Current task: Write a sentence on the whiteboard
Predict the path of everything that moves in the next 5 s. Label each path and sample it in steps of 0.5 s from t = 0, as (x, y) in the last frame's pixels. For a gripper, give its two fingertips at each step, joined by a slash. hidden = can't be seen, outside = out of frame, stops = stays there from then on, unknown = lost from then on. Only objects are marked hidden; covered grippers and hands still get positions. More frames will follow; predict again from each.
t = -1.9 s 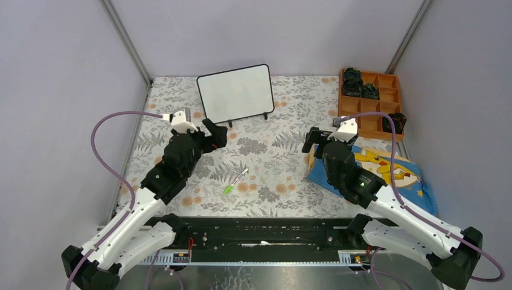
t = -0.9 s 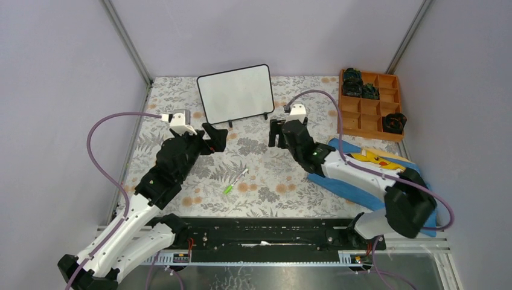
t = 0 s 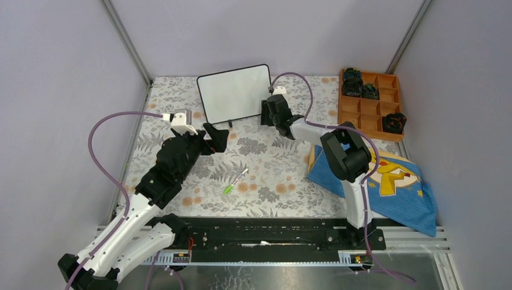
black-framed whiteboard: (236, 94) (236, 94) (236, 94) (236, 94) (236, 93) (241, 95) (252, 118) (259, 132) (261, 135) (257, 132) (255, 131)
robot's left gripper: (207, 131)/(228, 130) (207, 132)/(228, 131) (207, 132)/(228, 131) (207, 132)/(229, 131) (207, 132)/(229, 131) (208, 132)/(229, 131) (207, 133)/(228, 131) (203, 137)/(221, 132) (205, 141)/(205, 141) (204, 143)/(204, 143) (213, 140)/(213, 140)
robot's right gripper: (263, 117)/(274, 116) (263, 115)/(273, 114) (264, 116)/(270, 116) (264, 118)/(270, 118) (265, 118)/(268, 118) (269, 122)/(272, 122) (282, 144)/(285, 143) (291, 161)/(293, 160) (292, 163)/(294, 162) (286, 158)/(289, 157) (285, 157)/(287, 157)

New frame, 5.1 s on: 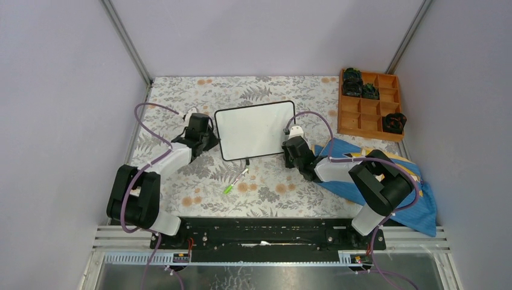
robot's left gripper: (217, 139)/(217, 139) (218, 140)/(218, 140) (215, 142)/(215, 142) (220, 140)/(220, 140) (208, 138)/(208, 138) (182, 136)/(196, 127) (177, 138)/(196, 127) (180, 139)/(199, 129) (211, 151)/(231, 149) (230, 175)/(246, 181) (232, 176)/(243, 180)
robot's right gripper: (285, 157)/(287, 157) (285, 157)/(287, 157) (283, 158)/(286, 157) (282, 158)/(285, 157) (282, 158)/(285, 157) (276, 150)/(279, 150) (272, 153)/(287, 149) (283, 148)/(299, 144) (292, 167)/(307, 165) (291, 174)/(305, 171) (293, 175)/(306, 172)

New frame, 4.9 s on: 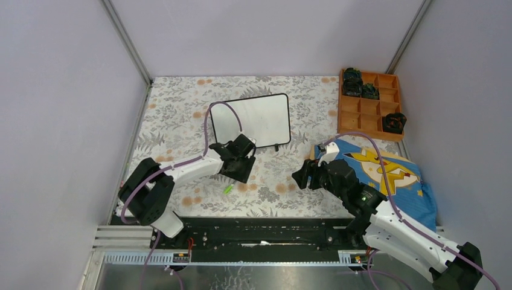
white marker pen: (238, 179) (238, 179) (239, 181) (246, 184) (260, 184) (263, 186) stops
green marker cap: (228, 190) (228, 190) (230, 190) (237, 195) (250, 194) stops
robot's left gripper: (232, 175)/(245, 180) (234, 178)/(244, 181) (237, 180)/(243, 182) (245, 185)/(247, 185) (262, 183)/(263, 183) (262, 188)/(262, 189) (260, 186)/(264, 191) (241, 164)/(258, 174) (213, 155)/(234, 160) stops
robot's right gripper: (293, 175)/(306, 171) (293, 175)/(306, 172) (293, 176)/(307, 172) (296, 177)/(309, 174) (296, 178)/(310, 175) (301, 178)/(315, 176) (302, 178)/(316, 176) (299, 179)/(312, 178) (261, 169)/(272, 165) (255, 176)/(266, 171) (262, 183)/(272, 178)

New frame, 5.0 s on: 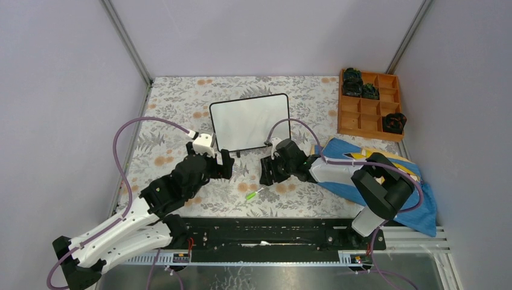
white marker pen: (262, 188) (265, 192) (266, 194) (265, 188) (268, 181) hidden hidden hidden (273, 176) (277, 165) (276, 163)
green marker cap: (250, 195) (251, 197) (251, 197) (252, 183) (259, 171) hidden hidden hidden (266, 165) (272, 148) (271, 145)
robot's left gripper: (212, 154)/(234, 159) (213, 154)/(234, 159) (213, 154)/(234, 159) (213, 154)/(234, 159) (213, 155)/(234, 160) (214, 155)/(235, 160) (214, 155)/(235, 160) (214, 155)/(235, 160) (208, 151)/(230, 155) (229, 132)/(247, 135) (263, 138)/(274, 144)
robot's right gripper: (261, 182)/(271, 177) (265, 192)/(275, 185) (266, 196)/(277, 187) (272, 190)/(277, 186) (271, 192)/(278, 187) (265, 187)/(273, 181) (261, 183)/(266, 179) (263, 180)/(263, 180) (272, 175)/(272, 175) (278, 162)/(278, 162) (276, 161)/(276, 161)

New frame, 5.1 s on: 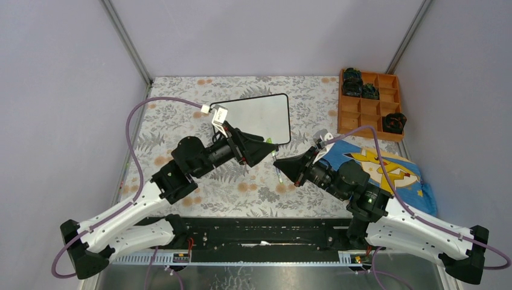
white marker pen: (276, 163) (275, 163) (274, 163) (274, 165) (272, 167) (268, 170) (266, 171) (269, 173) (271, 174) (276, 173) (285, 172)
green marker cap: (270, 144) (270, 143) (270, 145) (270, 147) (269, 150) (263, 152) (261, 154) (262, 156) (264, 159) (255, 152) (238, 139)
robot's left gripper: (265, 139)/(276, 145) (273, 144)/(278, 146) (274, 144)/(277, 145) (274, 144)/(277, 146) (274, 147)/(275, 147) (268, 149)/(269, 149) (266, 149)/(267, 149) (266, 148)/(267, 148) (265, 147)/(266, 147) (261, 145)/(262, 145) (238, 128)/(239, 128)
robot's right gripper: (276, 161)/(276, 161) (275, 160)/(275, 160) (274, 161)/(274, 161) (273, 163)/(273, 163) (269, 168)/(275, 162) (260, 170)/(267, 162) (260, 167)/(262, 164) (263, 167)/(263, 167) (265, 167)/(265, 167) (267, 169)/(267, 169) (276, 170)/(276, 170)

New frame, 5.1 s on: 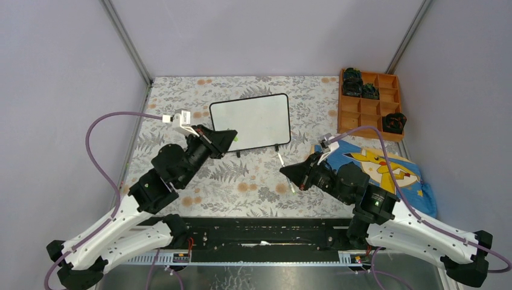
white marker pen: (286, 172) (296, 173) (306, 174) (306, 174) (306, 174) (302, 174) (289, 174) (270, 171) (267, 172) (270, 175) (271, 175)
green marker cap: (235, 138) (248, 161) (261, 184) (263, 185) stops
robot's left gripper: (234, 132)/(235, 132) (248, 172)/(249, 172) (261, 181)/(262, 182) (262, 182)/(265, 182) (260, 180)/(270, 181) (247, 150)/(268, 152) (223, 133)/(244, 136) (230, 148)/(243, 160) (256, 159)/(263, 170) (265, 156)/(267, 164) (269, 161)/(269, 166)
robot's right gripper: (282, 168)/(282, 168) (297, 170)/(297, 170) (302, 170)/(302, 170) (303, 171)/(303, 171) (303, 171)/(303, 171) (302, 171)/(302, 171) (280, 167)/(280, 167) (262, 165)/(262, 165) (263, 165)/(263, 165) (264, 171)/(264, 171) (266, 171)/(266, 171)

